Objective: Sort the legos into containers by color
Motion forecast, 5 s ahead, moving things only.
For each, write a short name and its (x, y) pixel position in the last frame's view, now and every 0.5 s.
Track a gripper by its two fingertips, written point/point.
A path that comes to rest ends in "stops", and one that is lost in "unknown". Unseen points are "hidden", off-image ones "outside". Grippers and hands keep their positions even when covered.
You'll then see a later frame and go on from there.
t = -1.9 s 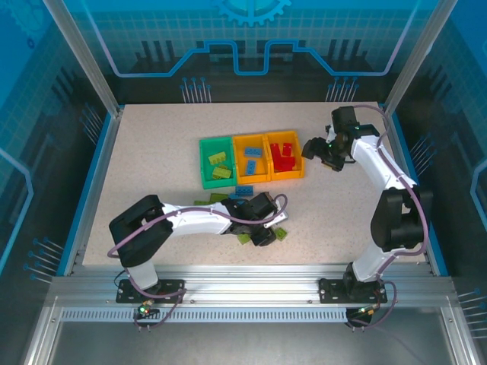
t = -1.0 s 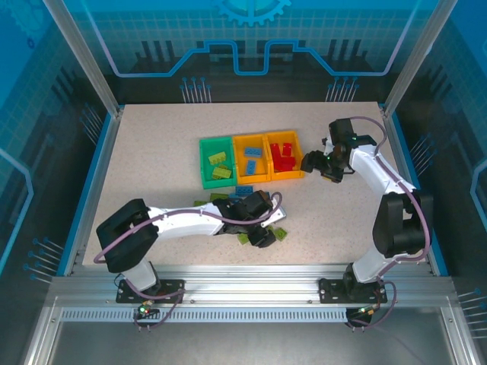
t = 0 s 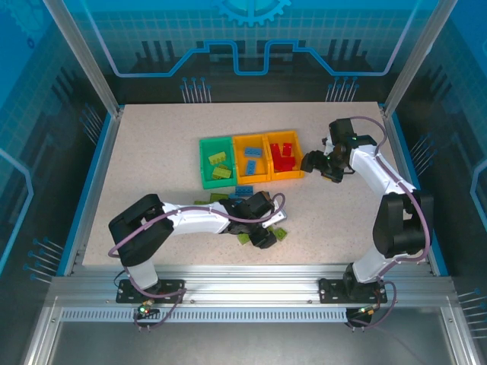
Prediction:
small green lego brick: (267, 230) hidden hidden hidden hidden hidden hidden hidden (218, 165) stops
small green lego brick: (281, 234) (281, 234) (281, 234) (281, 234) (281, 234) (281, 234) (281, 234) (281, 234) (280, 230) (245, 184) (221, 157)
robot's left gripper: (264, 227)/(271, 240) (264, 228)/(269, 236) (262, 226)/(267, 234) (260, 205)/(267, 213) (229, 158)/(239, 162) (215, 161)/(227, 162) (206, 160)/(230, 159) (193, 172)/(219, 170) (188, 182)/(214, 181) (194, 192)/(220, 195) (214, 218)/(237, 230)
robot's right gripper: (304, 170)/(323, 177) (304, 170)/(323, 177) (304, 169)/(323, 176) (304, 175)/(322, 182) (285, 195)/(304, 199) (273, 218)/(293, 221) (272, 228)/(291, 230) (274, 233)/(290, 234) (278, 232)/(287, 233) (244, 181)/(251, 183) (217, 153)/(224, 155)

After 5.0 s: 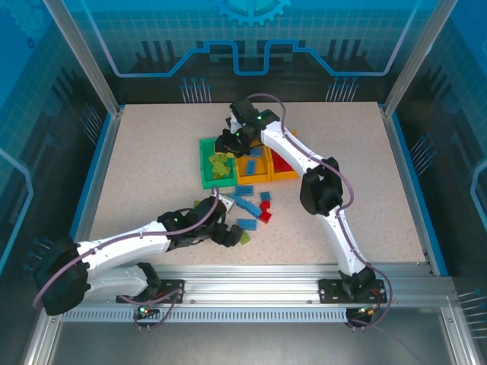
small green lego brick: (221, 157) (217, 161) (212, 173) (212, 173) (212, 173) hidden hidden (212, 173) (212, 173) hidden hidden
small green lego brick: (243, 237) (243, 237) (243, 237) hidden hidden hidden hidden hidden (225, 175) stops
robot's left gripper: (215, 218)/(237, 231) (223, 226)/(243, 243) (233, 231)/(251, 248) (237, 233)/(251, 246) (239, 235)/(247, 241) (230, 204)/(239, 210) (214, 163)/(224, 164) (214, 159)/(229, 158) (205, 164)/(230, 159) (196, 176)/(222, 171) (194, 183)/(219, 177)
robot's right gripper: (217, 153)/(224, 155) (210, 152)/(228, 159) (214, 139)/(235, 147) (250, 148)/(271, 158) (279, 149)/(299, 161) (282, 159)/(303, 170) (274, 193)/(295, 198) (263, 210)/(281, 206) (257, 216)/(270, 206) (260, 219)/(272, 208) (259, 225)/(270, 213)

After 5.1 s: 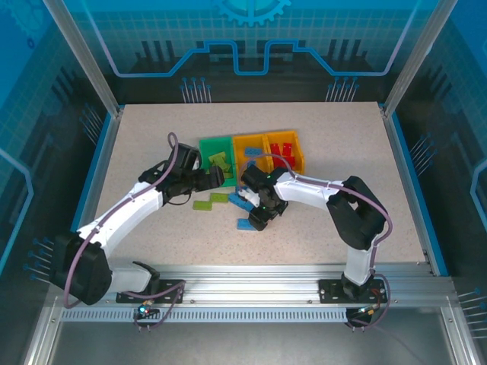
long green lego brick: (202, 205) (202, 205) (202, 205) (202, 205) hidden hidden hidden hidden hidden hidden (218, 168)
robot's left gripper: (193, 183)/(218, 178) (192, 186)/(217, 179) (188, 194)/(213, 188) (180, 205)/(206, 200) (181, 211)/(207, 208) (189, 208)/(215, 208) (193, 207)/(212, 207) (194, 207)/(210, 207) (195, 174)/(214, 174) (205, 164)/(223, 162) (203, 163)/(227, 157)
robot's right gripper: (259, 225)/(270, 214) (263, 220)/(268, 214) (270, 189)/(276, 186) (280, 158)/(287, 159) (279, 153)/(294, 157) (279, 154)/(299, 160) (285, 159)/(306, 164) (287, 162)/(308, 166) (283, 179)/(304, 181) (262, 199)/(277, 193) (246, 211)/(257, 201)

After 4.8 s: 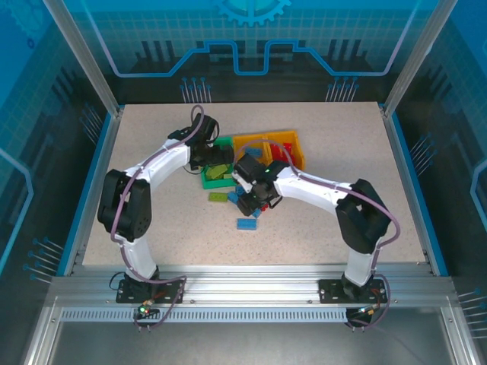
long blue lego brick: (252, 209) (252, 209) (251, 211) hidden (255, 163) hidden (256, 164) stops
long blue lego brick: (247, 224) (247, 224) (247, 224) (247, 224) (247, 224) (247, 224) (247, 224) (249, 209) (253, 184) (257, 159) (254, 155)
robot's left gripper: (204, 164)/(228, 159) (193, 163)/(218, 155) (179, 179)/(204, 169) (178, 190)/(202, 180) (187, 207)/(213, 201) (187, 212)/(213, 206) (186, 213)/(212, 206) (179, 217)/(205, 210) (178, 217)/(204, 210) (179, 219)/(205, 211) (190, 220)/(216, 215)
robot's right gripper: (247, 208)/(259, 199) (245, 210)/(254, 201) (248, 211)/(252, 207) (246, 177)/(250, 174) (251, 154)/(257, 154) (247, 173)/(270, 172) (239, 229)/(266, 224) (235, 228)/(259, 224) (243, 226)/(259, 223) (250, 161)/(265, 161) (241, 154)/(259, 157)

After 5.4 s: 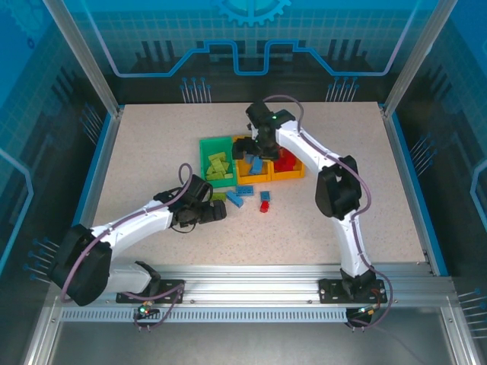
rounded red lego piece: (264, 207) (264, 207) (265, 207) (266, 208) hidden (285, 155) hidden hidden hidden hidden (285, 155)
small blue lego brick: (265, 196) hidden hidden hidden (265, 196) (265, 196) (265, 196) (265, 196) (266, 197) (263, 187) (256, 153)
robot's left gripper: (195, 218)/(220, 213) (195, 218)/(220, 213) (195, 218)/(220, 212) (195, 218)/(220, 212) (195, 218)/(220, 212) (197, 216)/(223, 209) (197, 216)/(222, 209) (196, 215)/(221, 207) (195, 214)/(220, 207) (193, 215)/(218, 208) (195, 208)/(221, 203)
robot's right gripper: (238, 158)/(262, 160) (261, 203)/(281, 200) (256, 207)/(275, 206) (262, 208)/(269, 207) (280, 154)/(286, 155) (278, 149)/(292, 151) (263, 170)/(285, 168) (257, 196)/(277, 192) (260, 197)/(271, 194) (260, 186)/(267, 185) (250, 151)/(260, 150)

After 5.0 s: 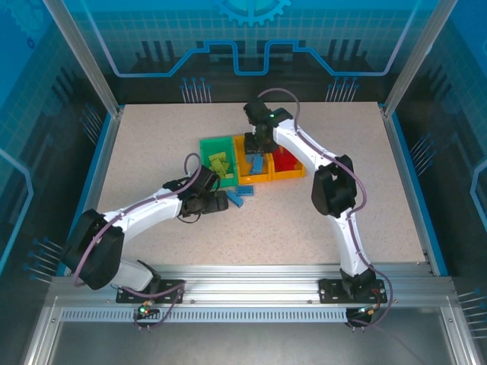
robot's left gripper: (195, 208)/(221, 203) (199, 202)/(225, 200) (202, 201)/(227, 199) (207, 199)/(227, 198) (207, 199)/(223, 198) (203, 169)/(219, 166) (210, 155)/(228, 152) (202, 160)/(227, 154) (178, 175)/(202, 165) (172, 183)/(195, 172) (170, 187)/(194, 176)
robot's right gripper: (250, 151)/(260, 150) (247, 163)/(267, 160) (269, 183)/(287, 180) (275, 180)/(295, 178) (273, 181)/(293, 178) (250, 199)/(269, 194) (236, 202)/(253, 197) (236, 202)/(245, 199) (232, 203)/(241, 200) (233, 209)/(246, 204) (235, 205)/(242, 202)

